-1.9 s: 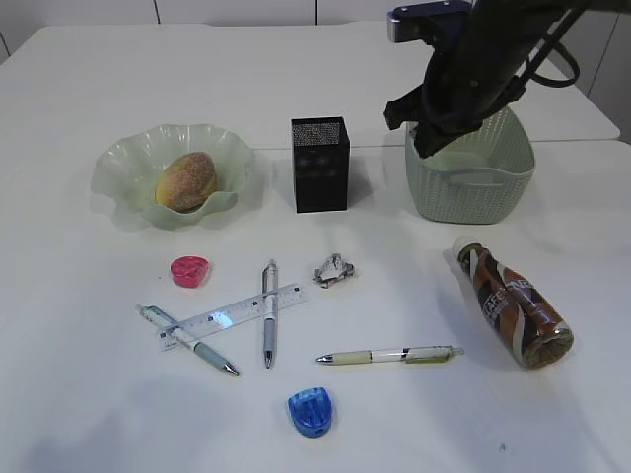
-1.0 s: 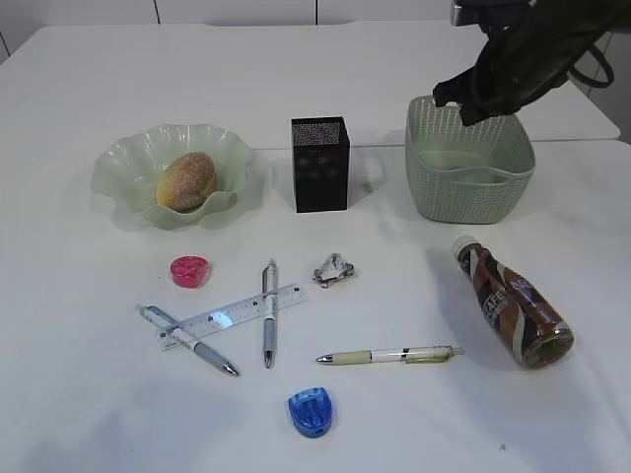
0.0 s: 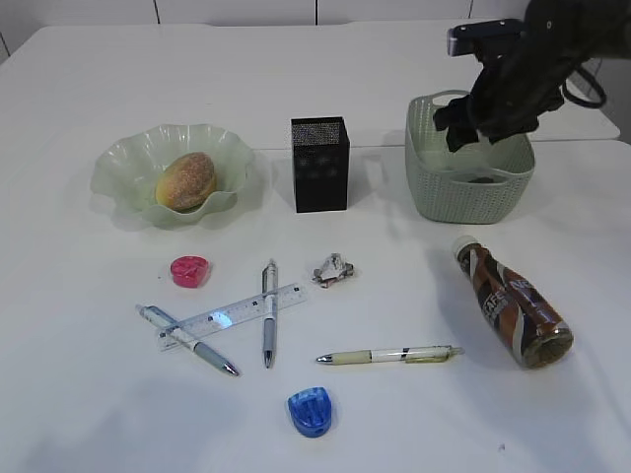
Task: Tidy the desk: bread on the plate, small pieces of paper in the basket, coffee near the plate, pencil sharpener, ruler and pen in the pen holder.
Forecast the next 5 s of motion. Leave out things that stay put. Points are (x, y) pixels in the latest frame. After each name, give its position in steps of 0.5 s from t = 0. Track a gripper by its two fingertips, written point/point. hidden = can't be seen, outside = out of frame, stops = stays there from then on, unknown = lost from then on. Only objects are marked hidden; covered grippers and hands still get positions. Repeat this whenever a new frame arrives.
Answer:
robot's right gripper: (457, 145)/(494, 137) (464, 131)/(504, 120) (368, 177)/(405, 161) (341, 208)/(377, 194) (328, 243)/(363, 228) (320, 262)/(353, 244) (316, 273)/(348, 254) (313, 265)/(345, 247) (314, 267)/(346, 248) (317, 271)/(345, 255) (320, 279)/(344, 265)

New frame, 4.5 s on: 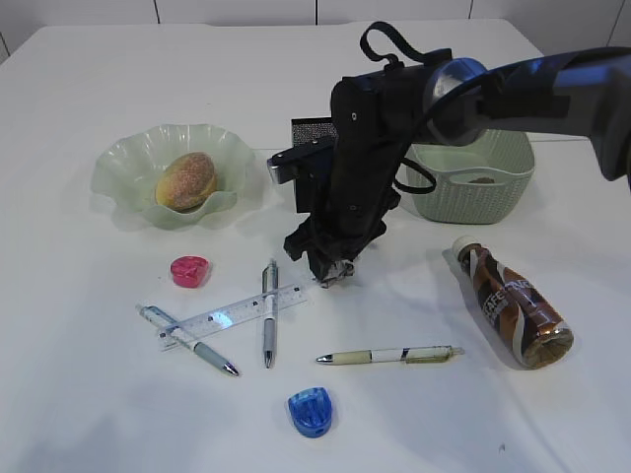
crumpled paper ball: (333, 270) (333, 270) (332, 256) (333, 208) (356, 160) (392, 149) (427, 139) (459, 126) hidden hidden hidden
robot's right gripper: (317, 271)/(345, 255) (321, 279)/(344, 266) (332, 271)/(334, 270) (329, 211)/(331, 210) (371, 148)/(373, 147) (434, 127)/(436, 126) (457, 124)/(459, 123) (462, 127)/(469, 125) (461, 130)/(490, 122) (464, 138)/(495, 133) (448, 81)/(480, 77)

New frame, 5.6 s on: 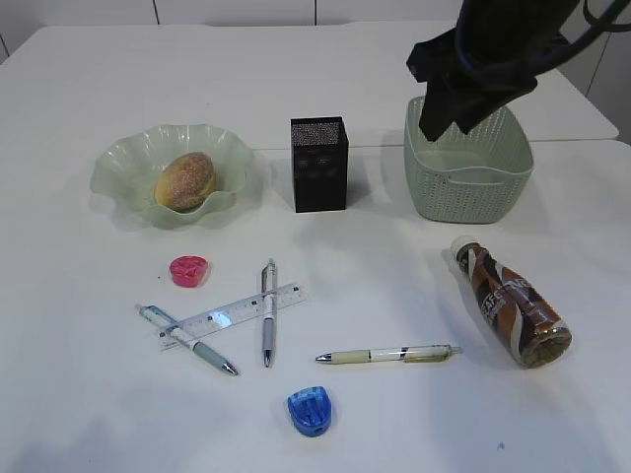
robot's right gripper: (430, 129)/(460, 123) (458, 171)/(491, 163) (503, 215)/(537, 203) (536, 255)/(572, 242) (538, 254)/(580, 239) (560, 326)/(605, 307) (569, 312)/(614, 291) (559, 311)/(620, 285) (543, 313)/(605, 292) (528, 318)/(585, 300) (529, 320)/(584, 304)

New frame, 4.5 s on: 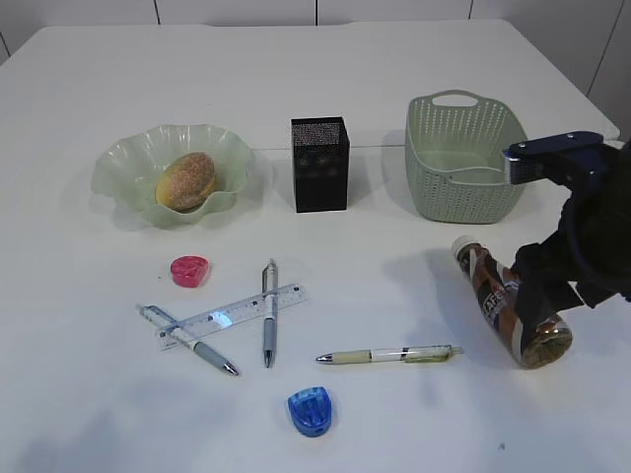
brown Nescafe coffee bottle: (515, 305) (515, 305) (515, 305) (516, 304) (518, 302) (519, 301) (520, 298) (524, 285) (527, 273) (513, 228) (459, 165)
robot's right gripper: (528, 319)/(584, 301) (529, 320)/(584, 305) (517, 330)/(570, 316) (507, 341)/(558, 327) (514, 335)/(566, 323) (514, 334)/(564, 323) (518, 333)/(560, 324) (520, 334)/(561, 325) (527, 307)/(570, 299) (516, 265)/(560, 260) (474, 226)/(511, 220)

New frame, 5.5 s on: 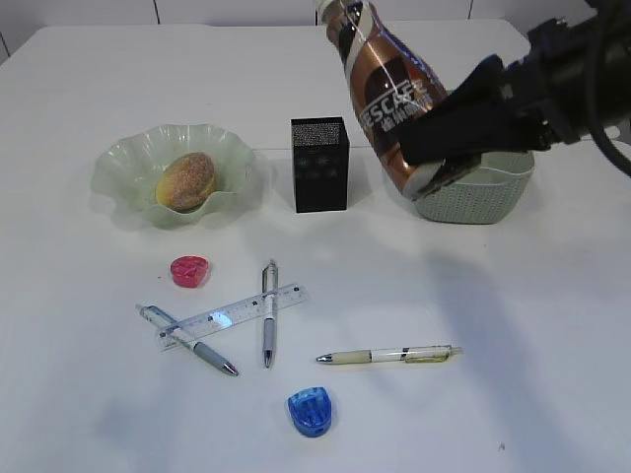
brown Nescafe coffee bottle: (398, 102) (387, 55) (381, 34) (381, 34) (380, 33) (378, 31) (376, 28) (374, 20) (379, 16) stops
robot's left gripper: outside outside outside outside/(10, 117) (161, 51)/(180, 36) outside outside outside outside outside outside
robot's right gripper: (407, 151)/(433, 149) (390, 82)/(411, 86) (385, 71)/(405, 77) (385, 74)/(404, 80) (384, 72)/(403, 78) (383, 69)/(402, 75) (382, 66)/(400, 74) (379, 56)/(396, 66) stops

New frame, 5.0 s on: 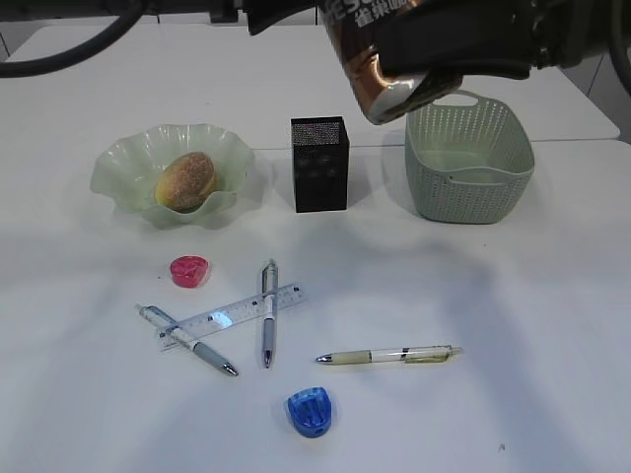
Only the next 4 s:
brown Nescafe coffee bottle: (377, 15) (377, 15) (377, 14) (377, 14) (375, 14) (372, 18) (371, 22) (364, 21) (350, 19)
robot's right gripper: (382, 54)/(398, 63) (382, 55)/(397, 64) (382, 54)/(397, 63) (382, 54)/(397, 63) (379, 51)/(398, 62) (378, 45)/(400, 59) (380, 49)/(401, 61) (400, 37)/(421, 51) (442, 51)/(463, 56)

